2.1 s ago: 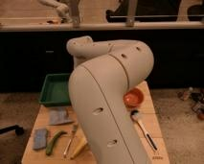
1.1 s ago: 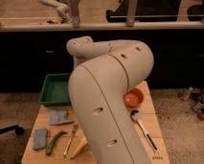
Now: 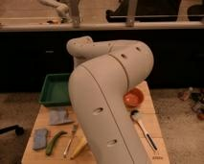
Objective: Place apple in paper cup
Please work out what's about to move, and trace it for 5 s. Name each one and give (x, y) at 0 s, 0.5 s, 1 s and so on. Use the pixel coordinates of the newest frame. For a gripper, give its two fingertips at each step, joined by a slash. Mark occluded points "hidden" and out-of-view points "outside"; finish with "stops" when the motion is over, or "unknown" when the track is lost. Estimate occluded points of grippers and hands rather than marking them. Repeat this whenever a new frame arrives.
robot's right gripper: (93, 88)/(72, 88) (93, 88)/(72, 88) (93, 88)/(72, 88) (93, 88)/(72, 88) (93, 88)/(72, 88) (93, 88)/(72, 88) (98, 88)/(77, 89) (107, 91)/(86, 93) (112, 101)/(91, 101) (117, 104)/(96, 105) (119, 105)/(98, 106)

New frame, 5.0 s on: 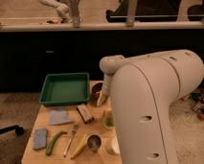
yellow-red apple: (110, 112) (110, 112) (110, 112) (110, 112) (110, 112) (110, 112) (110, 109) (110, 104) (109, 102) (109, 103) (109, 106)
robot's right gripper: (119, 105)/(98, 106) (118, 108)/(98, 109) (118, 111)/(97, 112) (117, 113)/(97, 113) (113, 115)/(104, 114) (109, 114)/(108, 114) (109, 110)/(108, 110) (108, 104)/(107, 104) (108, 101)/(107, 101) (108, 104)/(106, 104) (107, 109)/(106, 109)

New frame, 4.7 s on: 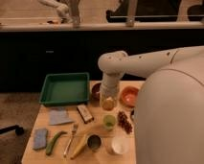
yellow-red apple: (108, 105) (109, 107) (109, 109) (111, 113) (113, 118) (115, 123) (119, 131) (120, 136) (120, 141) (120, 143) (121, 145)
robot's right gripper: (107, 106)/(106, 106) (107, 110)/(106, 110) (108, 112)/(107, 112) (108, 112)/(107, 112) (111, 119)/(110, 119) (114, 124)/(113, 124) (119, 131)/(117, 131) (119, 136)/(118, 136) (119, 141)/(117, 140) (120, 143)/(118, 143) (120, 145)/(119, 145)

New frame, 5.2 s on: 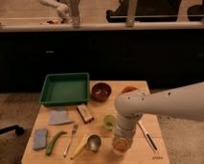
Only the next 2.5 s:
robot's right gripper: (120, 145)/(119, 145) (121, 145)/(119, 145) (126, 146)/(114, 144) (133, 146)/(107, 143) stops

